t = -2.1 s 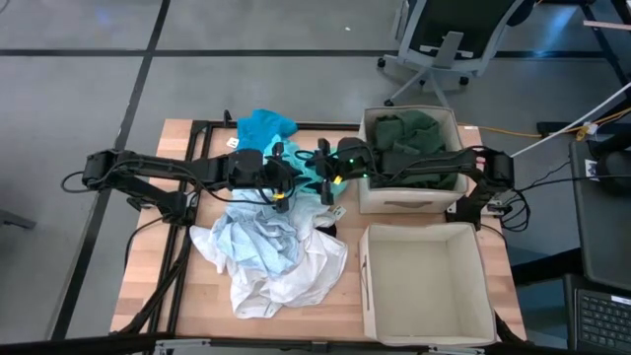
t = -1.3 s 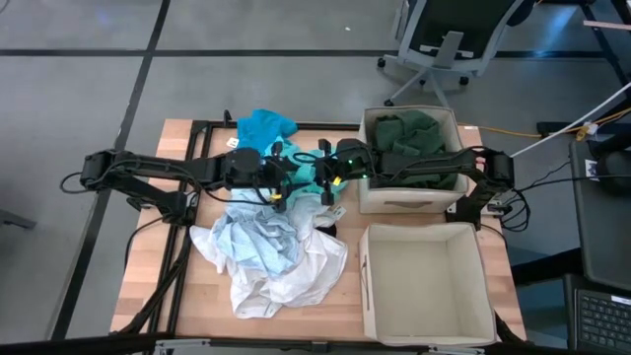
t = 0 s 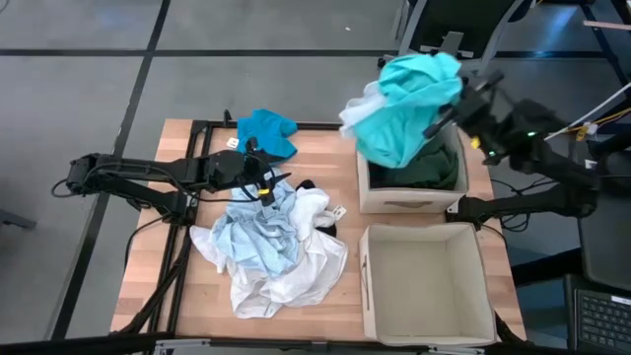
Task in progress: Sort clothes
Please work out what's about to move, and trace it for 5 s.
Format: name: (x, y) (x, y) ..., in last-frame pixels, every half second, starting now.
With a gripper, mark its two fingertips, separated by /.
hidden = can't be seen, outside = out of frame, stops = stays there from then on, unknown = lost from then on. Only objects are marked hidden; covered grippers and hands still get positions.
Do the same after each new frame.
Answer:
turquoise garment: (406, 108) (441, 106) (428, 128) (416, 150) (409, 157) (403, 162) (400, 161) (400, 160) (403, 159) stops
pale grey garment: (363, 108) (396, 115) (388, 128) (380, 140) (382, 136) (378, 140) (376, 142) (376, 141) stops
robot's right gripper: (431, 76)/(435, 73) (455, 76)/(458, 73) (423, 115)/(426, 112) (412, 141)/(413, 139) (399, 173)/(401, 171) (389, 178)/(391, 177) (384, 181)/(386, 179) (381, 181)/(385, 177) (387, 174)/(393, 168) (397, 165)/(403, 159) (404, 152)/(410, 145)

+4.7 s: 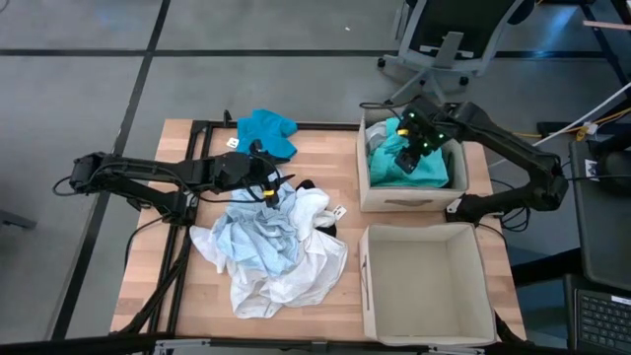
bright blue garment: (265, 136) (265, 136) (265, 136) (265, 137) (269, 140) (280, 149) (292, 158) (304, 167) (315, 174) stops
robot's left gripper: (290, 162)/(294, 175) (286, 153)/(293, 164) (268, 139)/(276, 147) (263, 144)/(271, 151) (265, 152)/(272, 157) (271, 157)/(271, 157) (285, 152)/(285, 152) (299, 159)/(299, 160) (303, 167)/(303, 167) stops
robot's right gripper: (400, 159)/(406, 152) (404, 146)/(410, 139) (395, 152)/(400, 144) (392, 156)/(396, 148) (392, 156)/(396, 148) (392, 156)/(396, 148) (392, 155)/(397, 147) (372, 153)/(374, 144) (338, 169)/(338, 159) (318, 176)/(319, 158) (311, 184)/(312, 166)

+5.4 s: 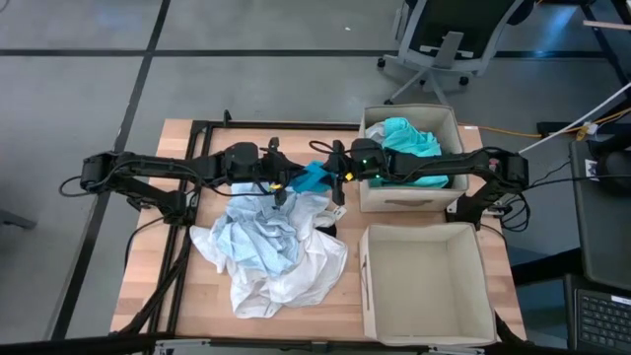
bright blue garment: (311, 177) (311, 177) (324, 159) (379, 128) (396, 131) (389, 147) (385, 153) (385, 157) stops
robot's left gripper: (307, 171)/(308, 172) (306, 167)/(308, 173) (288, 160)/(290, 170) (284, 168)/(287, 178) stops
robot's right gripper: (311, 177)/(311, 172) (311, 174)/(311, 173) (333, 152)/(333, 151) (394, 122)/(395, 120) (413, 134)/(414, 132) (398, 152)/(399, 151) (390, 163)/(391, 162) (385, 166)/(387, 164) (383, 165)/(389, 158) (390, 156)/(398, 147) (393, 148)/(401, 138)

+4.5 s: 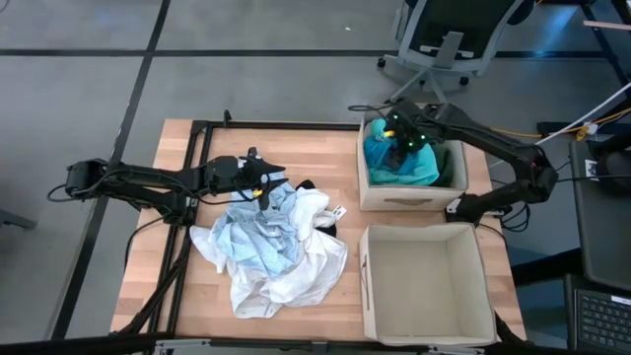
light blue shirt: (256, 223) (256, 223) (256, 223) (256, 223) (256, 223) (256, 223) (257, 222) (260, 217) (260, 215) stops
robot's left gripper: (286, 171)/(289, 180) (286, 171)/(289, 180) (290, 188)/(290, 197) (283, 198)/(284, 208) (263, 214)/(262, 224) (238, 248)/(236, 257) (234, 262)/(231, 272) (260, 233)/(261, 243) (272, 230)/(272, 240) (274, 230)/(274, 241) (267, 229)/(268, 239)
robot's right gripper: (390, 156)/(398, 147) (393, 148)/(401, 138) (351, 163)/(353, 149) (324, 198)/(322, 184) (291, 217)/(289, 203) (274, 235)/(272, 221) (271, 234)/(271, 220) (271, 236)/(270, 222) (264, 235)/(263, 221) (262, 232)/(262, 223) (264, 225)/(264, 222)

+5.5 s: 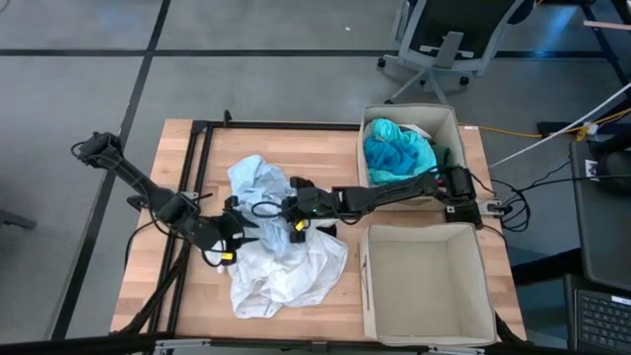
light blue shirt: (262, 204) (268, 196) (305, 165) (343, 134) (401, 98) (450, 94) (435, 109) (413, 128) (405, 146) (403, 151) (402, 153)
robot's left gripper: (259, 228)/(259, 239) (257, 220)/(259, 230) (257, 219)/(259, 229) (258, 218)/(259, 228) (258, 214)/(260, 225) (257, 211)/(260, 221) stops
robot's right gripper: (274, 209)/(274, 208) (286, 174)/(286, 173) (314, 128)/(315, 127) (364, 74)/(365, 73) (458, 3)/(460, 2) outside (453, 25)/(455, 24) (424, 75)/(425, 74) (395, 132)/(395, 131) (385, 164)/(387, 163) (384, 175)/(385, 174)

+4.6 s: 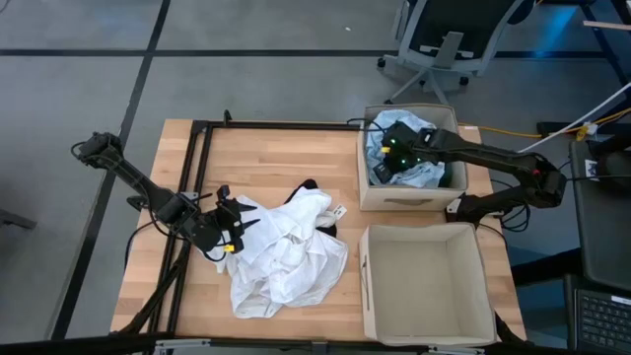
robot's right gripper: (384, 166)/(386, 165) (385, 177)/(386, 176) (382, 179)/(383, 178) (379, 174)/(384, 170) (385, 165)/(393, 159) (386, 141)/(397, 134) (352, 114)/(361, 104) (391, 132)/(400, 122) (413, 147)/(423, 139) (382, 167)/(382, 159) (371, 132)/(375, 125)

